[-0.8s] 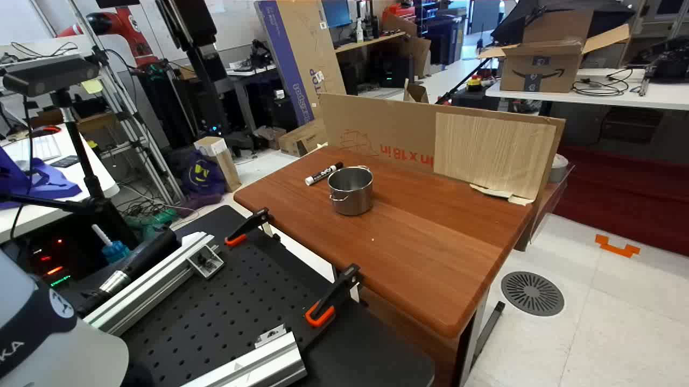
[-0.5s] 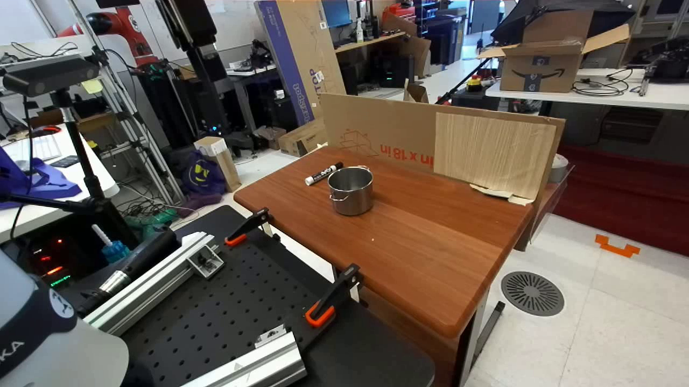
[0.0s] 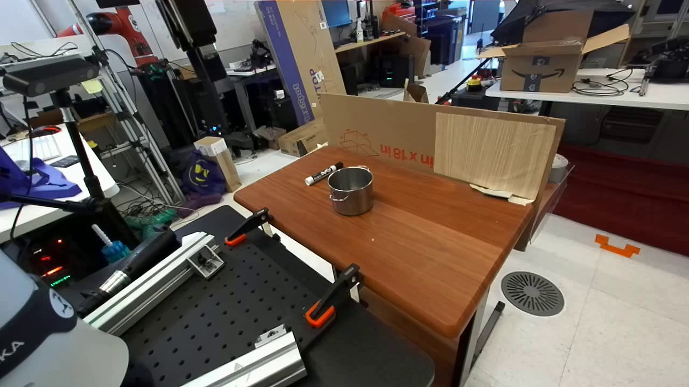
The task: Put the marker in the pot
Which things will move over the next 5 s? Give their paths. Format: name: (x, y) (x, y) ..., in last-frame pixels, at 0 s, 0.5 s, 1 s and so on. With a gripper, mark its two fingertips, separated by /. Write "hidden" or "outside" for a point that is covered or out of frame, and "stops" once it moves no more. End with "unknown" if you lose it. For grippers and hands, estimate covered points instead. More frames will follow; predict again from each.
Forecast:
black and white marker: (324, 173) (324, 173) (324, 173) (324, 173) (324, 173) (324, 173) (324, 173) (324, 173) (324, 173) (321, 170) (323, 159)
gripper: (220, 79)/(208, 78) (228, 70)/(216, 66) (259, 68)/(246, 61) (297, 81)/(281, 70) (314, 109)/(298, 98) (326, 136)/(312, 126) (328, 159)/(315, 150) (336, 168)/(324, 159) (338, 172)/(328, 166) (337, 168)/(334, 166) (339, 161)/(337, 159)

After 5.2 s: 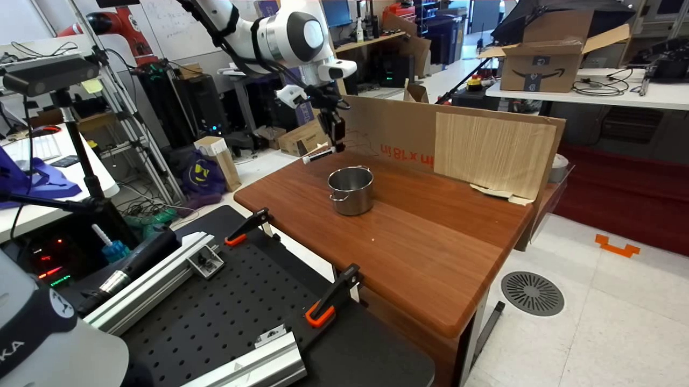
black and white marker: (324, 154) (333, 137) (341, 131) (349, 142) (355, 155) (355, 159) (355, 159) (359, 162) (360, 171) (360, 177) (360, 180)
gripper: (341, 151)/(338, 149) (351, 131)/(349, 130) (359, 120)/(358, 118) (368, 130)/(367, 128) (375, 145)/(375, 142) (375, 148)/(376, 145) (373, 149)/(374, 147) (378, 148)/(379, 146) (378, 161)/(379, 158) (379, 169)/(380, 166) (377, 165)/(380, 156)

